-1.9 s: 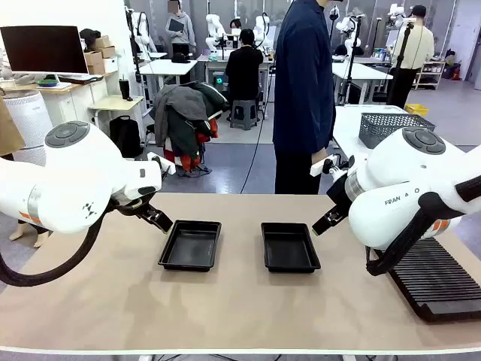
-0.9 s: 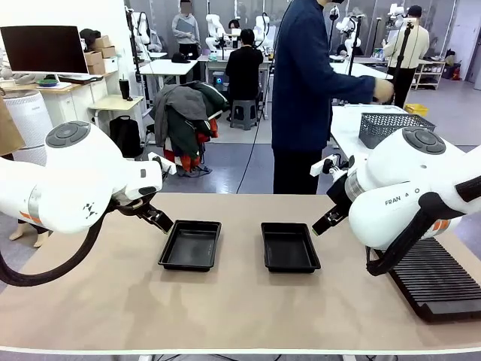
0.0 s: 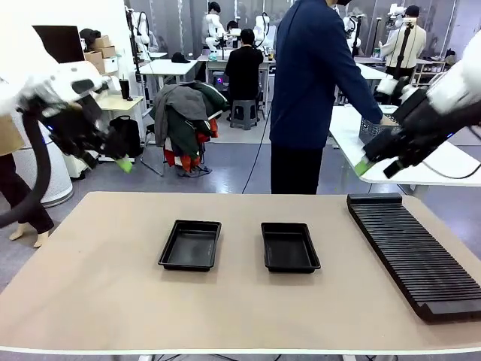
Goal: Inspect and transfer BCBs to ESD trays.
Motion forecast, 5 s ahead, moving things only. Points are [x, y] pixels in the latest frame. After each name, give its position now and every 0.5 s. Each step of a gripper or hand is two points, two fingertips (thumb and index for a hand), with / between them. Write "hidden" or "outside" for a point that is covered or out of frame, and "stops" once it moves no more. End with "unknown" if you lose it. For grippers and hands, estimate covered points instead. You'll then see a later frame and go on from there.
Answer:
green circuit board: hidden hidden hidden [387, 68] [388, 74] [389, 79] [387, 78] [384, 82] stops
hand on the left: [395, 124]/[398, 129] [395, 123]/[399, 129] [393, 90]/[397, 94] [390, 63]/[394, 66] [378, 75]/[380, 78] [362, 88]/[364, 92] [369, 83]/[371, 86] [378, 80]/[381, 83] [383, 80]/[386, 83] [385, 80]/[388, 83] [387, 80]/[389, 85]
hand on the right: outside outside outside [380, 61]/[385, 58] [379, 73]/[393, 63] [378, 79]/[397, 66] [377, 78]/[394, 69] [374, 79]/[384, 75] [374, 78]/[381, 77] [374, 78]/[381, 77] outside
robot's left gripper: [127, 169]/[96, 166] [108, 136]/[77, 147] [112, 122]/[82, 140] [114, 116]/[82, 137] [115, 115]/[83, 136] [113, 114]/[80, 135] [112, 108]/[77, 129] [111, 108]/[76, 128] [109, 107]/[72, 125] [107, 102]/[69, 119] [111, 97]/[71, 111]
robot's right gripper: [385, 176]/[359, 172] [440, 157]/[415, 138] [466, 147]/[441, 124] [467, 146]/[444, 119] [468, 146]/[444, 120] [474, 143]/[450, 116] outside/[459, 100] outside/[464, 93] outside/[473, 90] stops

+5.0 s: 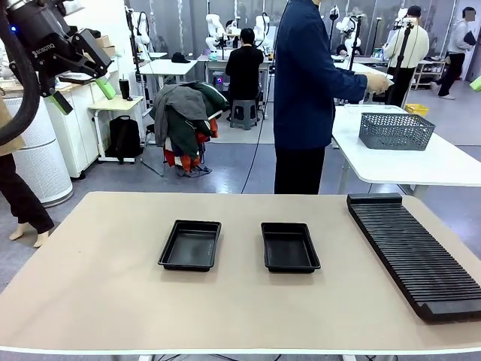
green circuit board: [384, 83] [386, 86] [392, 78] [390, 76] [387, 76] [384, 73] [353, 93] [358, 122] [394, 196] [398, 219] [398, 222]
hand on the left: [387, 80]/[389, 85] [388, 82]/[391, 89] [391, 78]/[392, 83] [389, 78]/[390, 83] [385, 77]/[387, 82] [380, 70]/[384, 77] [346, 86]/[349, 99] [305, 133]/[305, 146] [267, 160]/[271, 167] [261, 166]/[267, 171] [275, 167]/[278, 174]
hand on the right: outside outside outside outside outside outside [341, 89]/[348, 89] [360, 115]/[367, 117] [395, 185]/[401, 190] [400, 209]/[406, 217] [377, 193]/[382, 201]

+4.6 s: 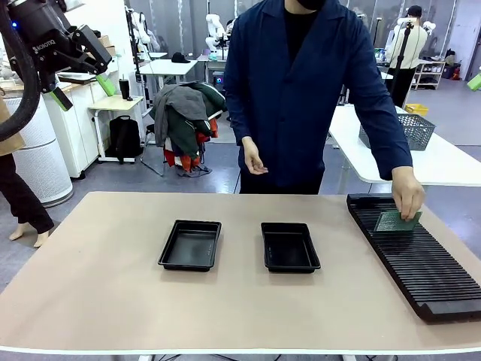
hand on the left: [262, 166]/[268, 171] [278, 168]/[281, 174] [294, 169]/[295, 177] [321, 153]/[320, 161] [362, 111]/[362, 117] [391, 89]/[389, 96] [398, 101]/[395, 110] [395, 116]/[397, 122] [392, 123]/[397, 128] [398, 118]/[403, 121] [409, 109]/[415, 108]
hand on the right: [399, 211]/[405, 220] [371, 189]/[376, 196] [344, 167]/[346, 173] [327, 154]/[328, 159] outside outside outside outside outside outside outside
robot's right gripper: outside/[470, 90] outside/[470, 90] outside/[470, 90] outside/[470, 90] outside/[470, 90] outside/[469, 95] [471, 129]/[451, 131] [447, 155]/[442, 172] [418, 176]/[424, 199] [405, 192]/[413, 215] [402, 204]/[412, 225]

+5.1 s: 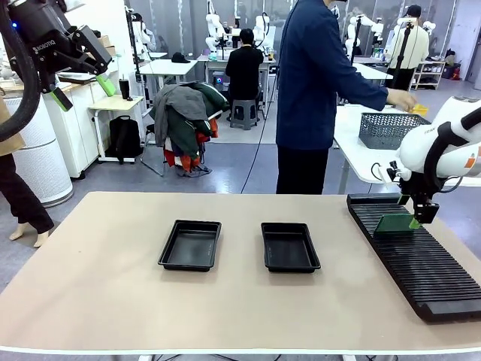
green circuit board: [414, 109] [401, 91] [387, 73] [389, 77] [392, 81] [393, 82] [392, 82] [389, 82] [388, 78] [386, 80] [385, 82]
hand on the left: [411, 107]/[417, 105] [400, 89]/[404, 91] [389, 71]/[392, 77] [380, 83]/[382, 89] [368, 97]/[368, 103] [364, 96]/[365, 101] [365, 91]/[367, 96] [377, 81]/[380, 87] [386, 79]/[388, 83] stops
hand on the right: outside outside [375, 69]/[386, 65] [378, 76]/[394, 65] [381, 84]/[401, 65] [382, 84]/[402, 66] [382, 83]/[399, 69] [380, 81]/[392, 77] [377, 77]/[386, 74] [376, 78]/[383, 76] [374, 79]/[381, 77]
robot's right gripper: [402, 205]/[412, 227] [399, 206]/[411, 228] [397, 207]/[408, 229] [397, 208]/[408, 229] [395, 210]/[406, 228] [396, 212]/[405, 228] [395, 214]/[402, 226] [397, 217]/[402, 225] [399, 219]/[402, 224] [401, 222]/[402, 223] [402, 222]/[403, 223]

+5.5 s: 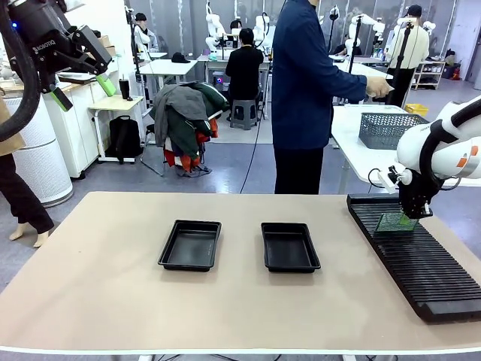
green circuit board: [398, 222] [416, 194] [443, 156] [458, 133] [462, 129] [461, 129] [457, 130] [438, 136] [383, 152] [309, 172] [242, 195]
green circuit board: [384, 87] [389, 83] [395, 76] [392, 80] [391, 80] [368, 80] [363, 94] [373, 118] hidden hidden hidden
hand on the left: [389, 85]/[393, 89] [390, 82]/[395, 89] [393, 76]/[396, 87] [391, 82]/[392, 87] [391, 83]/[392, 87] [368, 80]/[373, 88] [350, 85]/[358, 95] [345, 95]/[350, 103] [347, 94]/[352, 102] [349, 93]/[355, 101] [359, 96]/[363, 102]
hand on the right: outside outside outside outside [352, 81]/[359, 80] [357, 81]/[366, 75] [356, 91]/[363, 88] [370, 113]/[377, 114] [369, 116]/[377, 117] outside outside
robot's right gripper: [402, 222]/[402, 223] [414, 196]/[414, 197] [452, 154]/[452, 155] [465, 134]/[466, 134] [469, 130]/[470, 130] [467, 130]/[468, 131] [468, 130]/[468, 131] [450, 138]/[450, 138] [383, 154]/[382, 154] [309, 178]/[308, 177] [243, 197]/[242, 196]

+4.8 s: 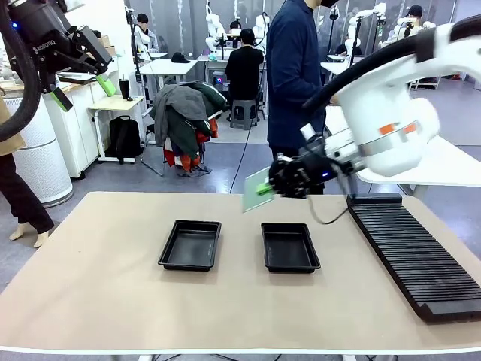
green circuit board: [260, 189] [215, 205] [191, 220] [187, 233] [186, 240] [187, 243] [187, 243] [189, 245] [192, 246] [193, 246] [195, 250]
hand on the left: [347, 93]/[352, 101] [376, 99]/[379, 104] outside outside outside [383, 64]/[389, 66] outside outside outside [358, 92]/[362, 96] outside
robot's right gripper: [266, 190]/[265, 190] [221, 205]/[220, 204] [194, 219]/[194, 218] [190, 231]/[190, 231] [190, 237]/[190, 236] [191, 240]/[191, 240] [192, 240]/[191, 239] [193, 244]/[189, 240] [198, 245]/[187, 236] [203, 245]/[184, 235] [212, 235]/[183, 225]

